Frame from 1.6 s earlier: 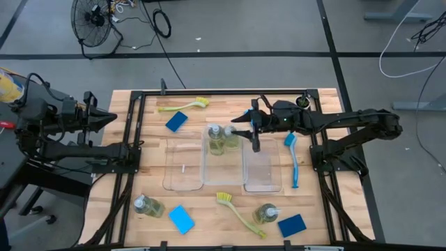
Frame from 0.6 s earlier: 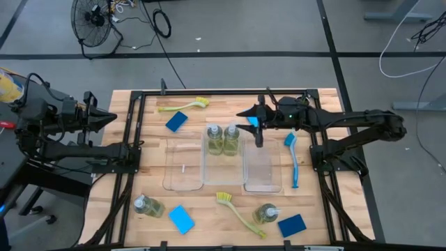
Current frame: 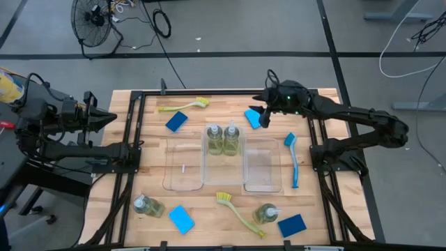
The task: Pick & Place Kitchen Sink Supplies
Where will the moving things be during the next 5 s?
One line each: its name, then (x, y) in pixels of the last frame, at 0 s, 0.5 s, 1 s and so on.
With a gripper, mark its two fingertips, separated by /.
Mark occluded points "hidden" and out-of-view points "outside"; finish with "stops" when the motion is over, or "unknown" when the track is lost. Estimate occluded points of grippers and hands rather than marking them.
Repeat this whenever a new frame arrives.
light blue sponge: (254, 118) (254, 118) (254, 118) (254, 118) (254, 118) (254, 117) (253, 118) (252, 116) (255, 115) (260, 128) (262, 145)
robot's right gripper: (249, 107)/(253, 99) (257, 114)/(262, 108) (255, 118)/(262, 111) (254, 119)/(262, 112) (254, 122)/(262, 116) (254, 123)/(262, 118) (256, 122)/(259, 120) (257, 117)/(257, 117) (263, 110)/(263, 110) (265, 130)/(265, 130) (266, 143)/(266, 143)

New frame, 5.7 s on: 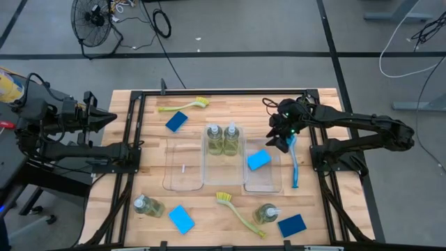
robot's right gripper: (266, 145)/(267, 138) (270, 126)/(274, 120) (283, 130)/(288, 124) (289, 133)/(295, 127) (290, 142)/(296, 138) (292, 149)/(297, 144) (293, 154)/(298, 148) (293, 154)/(298, 148) (289, 153)/(293, 147) (298, 169)/(298, 161) (300, 173)/(299, 164)

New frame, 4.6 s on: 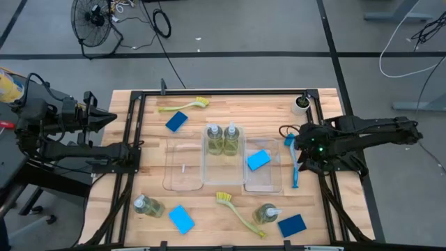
robot's right gripper: (299, 171)/(299, 164) (300, 175)/(298, 166) (299, 189)/(297, 179) (298, 204)/(295, 194) (300, 216)/(295, 206) (299, 222)/(292, 212) (294, 227)/(288, 218) (296, 234)/(289, 224) (293, 232)/(287, 223) (290, 229)/(289, 226) (297, 222)/(297, 222)

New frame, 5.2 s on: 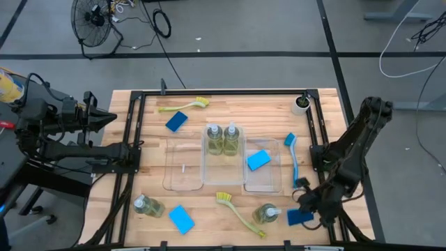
dark blue sponge: (300, 216) (287, 174) (271, 174) (258, 174) stops
robot's right gripper: (301, 211)/(301, 211) (290, 170)/(290, 170) (273, 161)/(273, 160) (270, 164)/(269, 152) (270, 143)/(275, 132) (265, 135)/(269, 125) (281, 127)/(287, 119) (291, 142)/(300, 138) (292, 147)/(301, 145) (288, 146)/(298, 146) (288, 148)/(298, 147)

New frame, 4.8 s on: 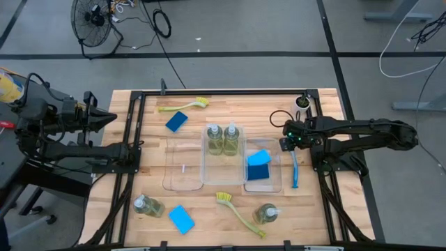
blue dish brush: (293, 159) (293, 159) (293, 159) (294, 159) (295, 158) (297, 150) (290, 131) (272, 114) (264, 112) (255, 114) (240, 112)
robot's left gripper: (118, 116)/(118, 117) (118, 116)/(118, 117) (118, 116)/(118, 117) (118, 116)/(118, 117) (118, 116)/(118, 117) (118, 116)/(118, 117) (118, 116)/(118, 117) (118, 116)/(118, 117) (118, 116)/(118, 117) (118, 116)/(118, 117) (111, 101)/(111, 102)
robot's right gripper: (288, 148)/(298, 147) (289, 150)/(298, 150) (288, 150)/(297, 150) (289, 149)/(296, 149) (291, 149)/(293, 149) (293, 141)/(295, 141) (291, 120)/(293, 119) (265, 107)/(266, 106) (260, 107)/(260, 105) (253, 110)/(252, 109) (236, 106)/(236, 104)

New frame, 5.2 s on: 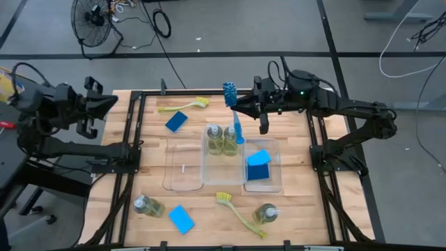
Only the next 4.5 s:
blue dish brush: (233, 112) (233, 110) (232, 108) (231, 108) (231, 108) (231, 109) (231, 109) (232, 110) (232, 109) (224, 104)
robot's left gripper: (121, 98)/(121, 99) (163, 91)/(165, 103) (197, 95)/(200, 114) (221, 100)/(223, 119) (233, 104)/(235, 122) (236, 107)/(238, 121) (236, 111)/(237, 116) (237, 113)/(237, 115) (236, 111)/(237, 114) (231, 107)/(231, 110)
robot's right gripper: (231, 107)/(231, 105) (228, 105)/(228, 103) (228, 103)/(228, 101) (228, 103)/(228, 101) (229, 105)/(228, 103) (229, 106)/(228, 103) (229, 106)/(228, 104) (229, 108)/(228, 105) (230, 112)/(228, 102) (235, 117)/(233, 101)

